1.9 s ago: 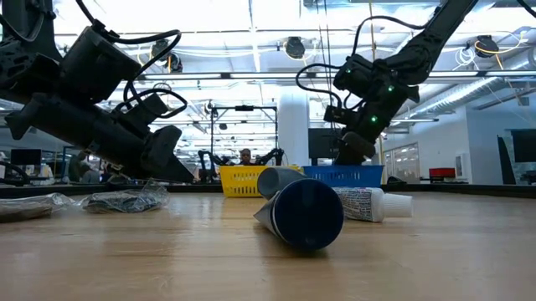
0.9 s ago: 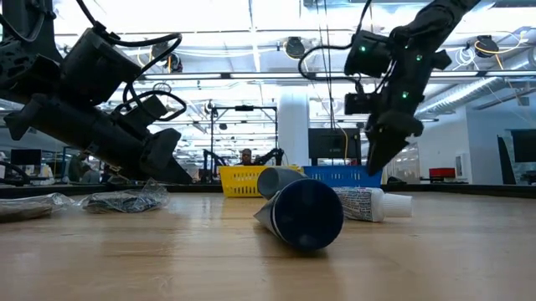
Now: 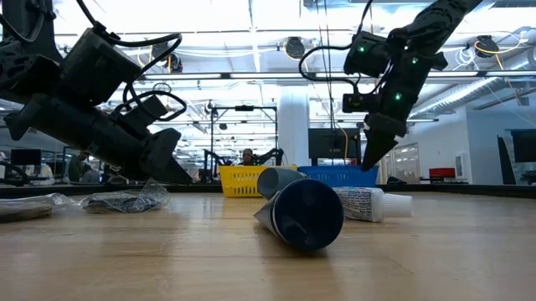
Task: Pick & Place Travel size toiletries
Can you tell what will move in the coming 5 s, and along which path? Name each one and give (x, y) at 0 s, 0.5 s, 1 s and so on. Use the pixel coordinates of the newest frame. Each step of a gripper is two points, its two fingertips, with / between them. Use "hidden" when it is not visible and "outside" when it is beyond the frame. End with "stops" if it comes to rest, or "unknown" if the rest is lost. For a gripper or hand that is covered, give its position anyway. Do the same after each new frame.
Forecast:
white toothpaste tube: (367, 204) (367, 204) (367, 204) (367, 204) (366, 203) (355, 170) (339, 128) (328, 139) (324, 154) (327, 162) hidden
robot's right gripper: (363, 164)/(364, 164) (328, 140)/(328, 140) (328, 105)/(322, 112) (367, 93)/(352, 118) (372, 199)/(360, 200) (370, 200)/(366, 200) (348, 123)/(349, 124) (340, 130)/(342, 128) (331, 153)/(331, 149) (329, 163)/(328, 159) (334, 149)/(334, 142)

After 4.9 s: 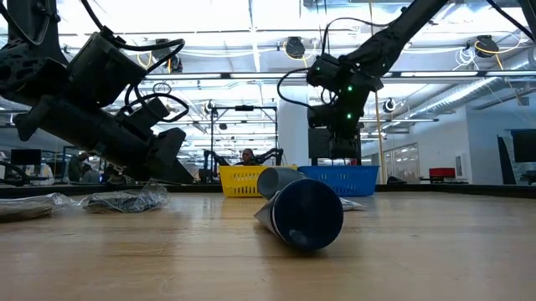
gray tube: (286, 185) (286, 185) (286, 185) (285, 184) (275, 183) (261, 154) (252, 130) (255, 140) (255, 154) (254, 162) hidden
robot's right gripper: (335, 157)/(334, 150) (308, 132)/(307, 130) (320, 146)/(305, 157) (300, 179)/(287, 186) (291, 195)/(286, 196) (267, 147)/(270, 151) (263, 127)/(269, 125) (270, 135)/(276, 134) (268, 163)/(271, 159) stops

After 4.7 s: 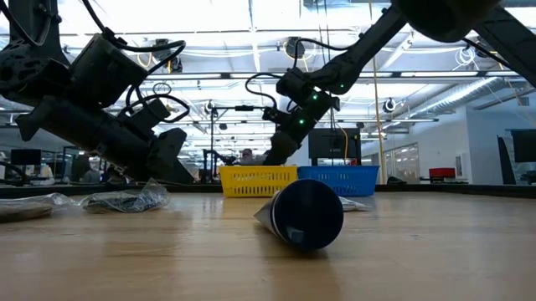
small white tube: (335, 203) (335, 203) (335, 203) (335, 203) (335, 203) (327, 201) (312, 196) (298, 192) (306, 163) (313, 134) (324, 159)
robot's right gripper: (268, 165)/(271, 162) (257, 153)/(261, 150) (230, 148)/(234, 146) (254, 141)/(256, 140) (300, 125)/(296, 134) (323, 167)/(316, 171) (326, 202)/(314, 199) (318, 208)/(315, 207) (284, 143)/(284, 144) (318, 135)/(319, 135) (327, 160)/(328, 160)

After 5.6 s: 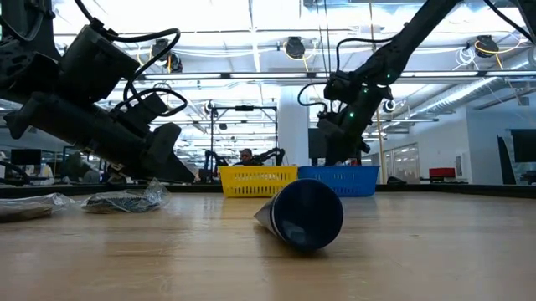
dark blue tube: (301, 215) (301, 215) (301, 215) (301, 215) (301, 215) (290, 214) (260, 213) (233, 205) (267, 195) (306, 166) (345, 132)
robot's right gripper: (329, 166)/(331, 167) (322, 137)/(329, 140) (292, 109)/(293, 113) (313, 77)/(302, 90) (294, 116)/(263, 146) (338, 159)/(252, 168) (296, 241)/(235, 231) (237, 235)/(224, 228) (257, 216)/(260, 214) (330, 139)/(335, 139) (345, 131)/(350, 132)

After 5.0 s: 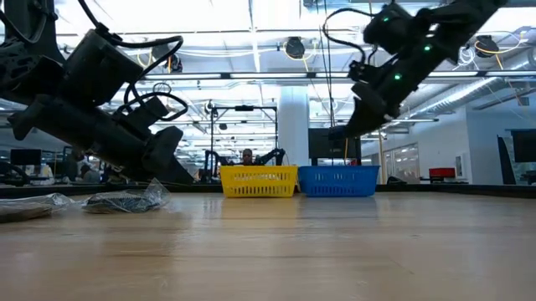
dark blue tube: (345, 132) (333, 155) (332, 162) (332, 162) hidden hidden hidden hidden hidden hidden hidden
black item in clear wrapper: (125, 201) (125, 201) (125, 201) (125, 201) (125, 201) (125, 201) (125, 201) (125, 200) (126, 199) (145, 185) (214, 124)
robot's left gripper: (186, 182)/(193, 182) (186, 182)/(193, 182) (186, 182)/(193, 181) (186, 182)/(193, 182) (186, 182)/(193, 182) (187, 184)/(193, 183) (187, 180)/(193, 180) (157, 177)/(156, 173) (134, 204)/(128, 198) (148, 191)/(146, 189) (214, 104)/(214, 103)
robot's right gripper: (345, 131)/(350, 132) (328, 159)/(330, 159) (331, 162)/(332, 163) (330, 161)/(331, 162) (317, 152)/(320, 153) (274, 101)/(274, 106) (275, 157)/(280, 158) (282, 196)/(290, 196) stops

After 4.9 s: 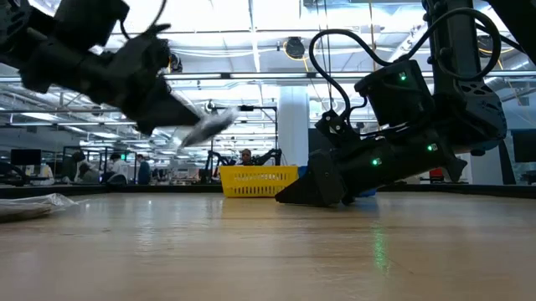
black item in clear wrapper: (208, 126) (240, 115) (259, 160) (258, 177) hidden hidden hidden hidden hidden hidden hidden
long item in clear wrapper: (21, 208) (21, 208) (21, 208) (21, 208) (21, 208) (21, 208) (21, 208) (21, 208) (22, 210) (29, 203) (53, 208)
blue basket: (338, 181) (338, 181) (338, 181) (338, 181) (338, 181) (346, 181) stops
robot's left gripper: (203, 123)/(203, 122) (233, 109)/(233, 109) (252, 149)/(255, 148) (247, 162)/(255, 159) (262, 157)/(266, 155) (281, 169)/(282, 169) (271, 138)/(272, 138) (164, 163)/(165, 163) (65, 200)/(54, 193) (88, 198)/(82, 197) (136, 190)/(136, 189)

